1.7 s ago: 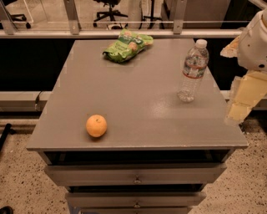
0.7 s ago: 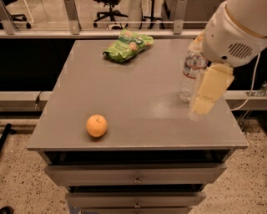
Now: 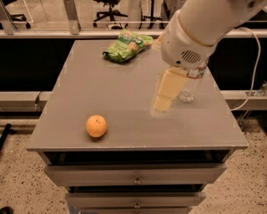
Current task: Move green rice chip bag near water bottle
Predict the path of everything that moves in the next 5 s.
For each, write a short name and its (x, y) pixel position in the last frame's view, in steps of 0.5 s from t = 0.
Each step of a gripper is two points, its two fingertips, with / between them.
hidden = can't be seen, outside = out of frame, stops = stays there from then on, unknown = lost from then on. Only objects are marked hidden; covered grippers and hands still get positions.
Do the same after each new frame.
robot gripper: (158, 115)/(153, 47) (135, 103)/(133, 44) (118, 89)/(119, 39) (109, 79)/(113, 35) (111, 78)/(114, 34) (113, 73)/(119, 33) (113, 66)/(121, 31) (111, 66)/(119, 32) (113, 66)/(121, 35) (118, 59)/(121, 46) (118, 50)/(120, 45)

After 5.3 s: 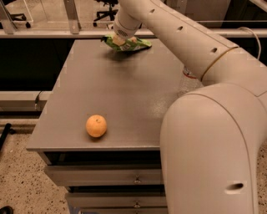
green rice chip bag: (126, 42) (130, 36) (145, 30) (164, 29) (185, 28) (192, 32) (194, 37) (199, 37) (210, 34) (217, 34) (212, 39)
robot gripper: (117, 44)/(118, 41) (122, 36)/(123, 33) (138, 29)/(139, 25) (159, 27)/(159, 23) (181, 25)/(180, 21) (191, 29)/(189, 26) (196, 35)/(194, 31) (201, 35)/(198, 31) (215, 31)/(212, 27) (224, 30)/(221, 26) (222, 35)/(220, 30)

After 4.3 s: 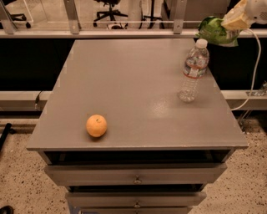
green rice chip bag: (218, 32) (214, 38) (209, 43) (204, 48) (199, 54) (193, 59) (192, 64) (192, 69) (192, 71) stops
clear plastic water bottle: (193, 72) (193, 72) (193, 72) (193, 72) (193, 72) (193, 72) (193, 73) (193, 75) stops
robot gripper: (225, 29)/(222, 25) (223, 33)/(220, 29) (220, 38)/(219, 33) (216, 44)/(216, 38) (211, 53)/(209, 46) (205, 63)/(203, 54) (203, 70)/(201, 61) (204, 78)/(202, 68) (202, 87)/(202, 68) (211, 102)/(201, 55) (217, 104)/(202, 48)

